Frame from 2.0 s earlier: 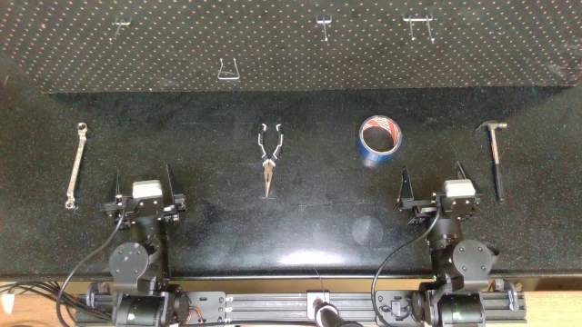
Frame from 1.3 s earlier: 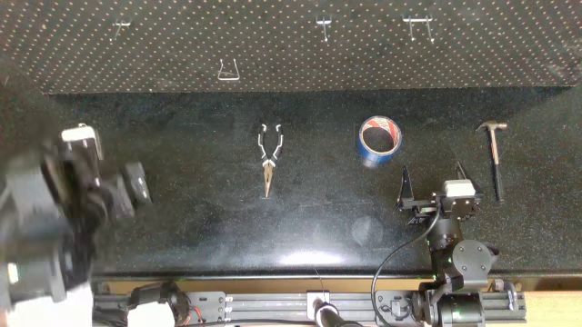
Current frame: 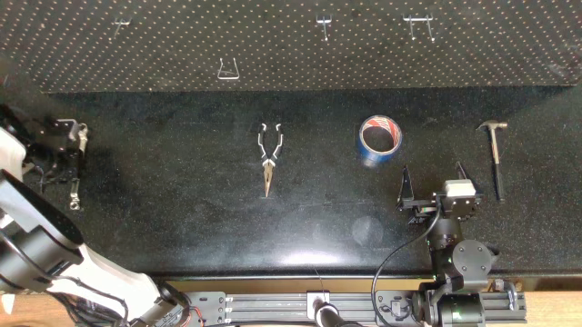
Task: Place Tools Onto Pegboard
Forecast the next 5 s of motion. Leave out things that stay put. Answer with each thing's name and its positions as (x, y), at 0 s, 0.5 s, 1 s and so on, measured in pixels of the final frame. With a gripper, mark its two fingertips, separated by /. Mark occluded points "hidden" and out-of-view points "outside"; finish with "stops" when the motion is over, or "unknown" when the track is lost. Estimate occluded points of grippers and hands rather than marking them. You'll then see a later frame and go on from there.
silver ring wrench: (79, 167) (121, 90) (123, 73) (139, 55) stops
black and white needle-nose pliers: (269, 157) (269, 157) (269, 157) (269, 157) (269, 157) (269, 157) (269, 157) (265, 157) (242, 96) (220, 44) (207, 45)
robot's left gripper: (78, 172)/(78, 172) (125, 97)/(126, 97) (128, 81)/(128, 81) (166, 134)/(209, 132) (242, 149)/(284, 146) (249, 145)/(290, 140) (253, 145)/(291, 140) (257, 141)/(276, 138) (192, 46)/(216, 43) (206, 33)/(232, 33) (193, 38)/(218, 34)

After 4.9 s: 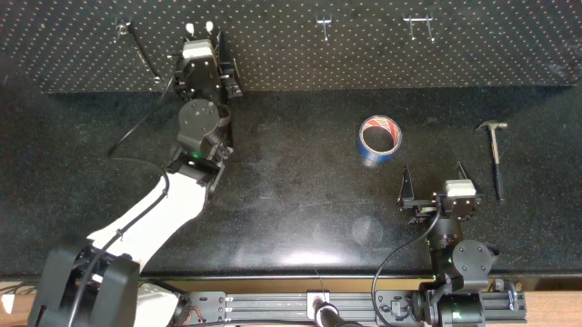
black and white needle-nose pliers: (207, 45) (207, 45) (218, 49) (224, 62) (226, 70) stops
blue tape roll: (378, 140) (378, 140) (378, 140) (378, 140) (378, 140) (378, 140) (373, 131) (346, 88) (319, 45) (312, 40) (321, 40)
robot's left gripper: (192, 37)/(217, 33) (192, 36)/(217, 32) (208, 39)/(232, 37) (170, 97)/(225, 103) (176, 166)/(221, 175) stops
robot's right gripper: (404, 167)/(452, 163) (404, 167)/(452, 163) (404, 167)/(452, 163) (404, 167)/(452, 163) (404, 167)/(452, 163) (350, 147)/(382, 142) (340, 141)/(359, 140) (327, 79)/(328, 78) (294, 38)/(295, 37) (285, 35)/(293, 34) (326, 93)/(335, 92)

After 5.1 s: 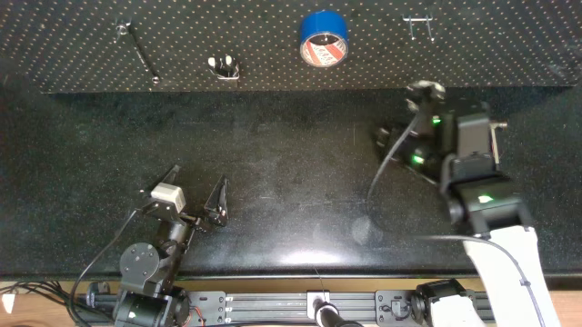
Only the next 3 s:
claw hammer with black handle: (495, 156) (495, 156) (493, 156) (431, 87) (408, 56) (412, 49) (416, 44)
robot's right gripper: (374, 127)/(386, 129) (474, 177)/(515, 173) (488, 175)/(499, 176) (421, 111)/(423, 110) (411, 84)/(413, 83) (401, 128)/(447, 125) (435, 161)/(484, 171)

